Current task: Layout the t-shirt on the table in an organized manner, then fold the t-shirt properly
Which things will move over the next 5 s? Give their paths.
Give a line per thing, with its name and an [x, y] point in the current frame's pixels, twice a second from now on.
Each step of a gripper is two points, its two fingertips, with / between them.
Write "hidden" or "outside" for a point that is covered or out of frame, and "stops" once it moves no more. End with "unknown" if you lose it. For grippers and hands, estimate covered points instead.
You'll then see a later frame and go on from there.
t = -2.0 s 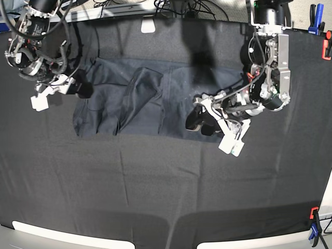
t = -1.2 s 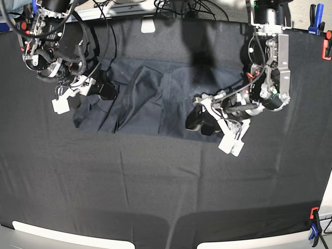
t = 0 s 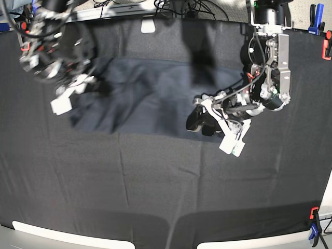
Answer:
dark navy t-shirt: [158, 99] [112, 114] [111, 121] [136, 118] [150, 118] [150, 119] [149, 117] [150, 116] [153, 114] [156, 111] [157, 110]
robot's left gripper: [201, 131]/[188, 125] [197, 114]/[185, 109] [196, 108]/[184, 103] [196, 101]/[184, 96] [205, 109]/[192, 103] [221, 100]/[208, 94] [234, 102]/[220, 98] [239, 106]/[224, 101] [262, 112]/[247, 110] [233, 135]/[217, 131] [149, 94]/[136, 84]
robot's right gripper: [104, 96]/[103, 96] [54, 123]/[52, 123] [67, 144]/[66, 144] [128, 117]/[126, 117] [169, 115]/[167, 116] [181, 120]/[180, 121] [163, 112]/[161, 113] [168, 109]/[158, 116] [196, 114]/[183, 122] [162, 174]/[147, 180] [139, 167]/[128, 169]

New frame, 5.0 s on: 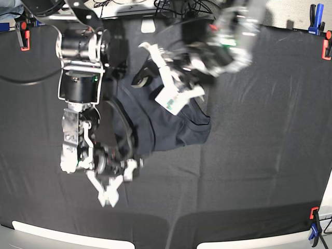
robot's left gripper: [149, 94]/[136, 84] [166, 96]/[153, 87] [183, 110]/[171, 102] [189, 129]/[176, 120] [195, 141]/[183, 132] [213, 126]/[201, 117] [220, 108]/[208, 100] [201, 92]/[187, 84] [187, 141]/[172, 132] [138, 149]/[123, 140] [146, 124]/[133, 116]
robot's right gripper: [139, 167]/[128, 169] [133, 141]/[122, 144] [118, 134]/[108, 136] [115, 113]/[104, 117] [141, 97]/[131, 101] [110, 115]/[99, 118] [107, 129]/[96, 133] [107, 129]/[96, 132] [73, 142]/[61, 145] [46, 142]/[36, 142] [47, 136]/[36, 136]

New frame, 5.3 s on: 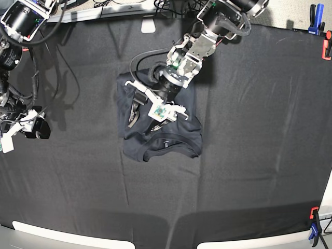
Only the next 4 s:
robot's left gripper: [147, 122]/[134, 115] [144, 128]/[131, 120] [165, 163]/[149, 153] [247, 163]/[229, 159] [287, 123]/[270, 121] [292, 54]/[277, 50] [280, 1]/outside outside outside
robot's right gripper: [47, 136]/[36, 136] [47, 136]/[37, 136] [48, 138]/[38, 138] [78, 157]/[69, 158] [135, 141]/[124, 147] [106, 91]/[93, 99] outside outside outside

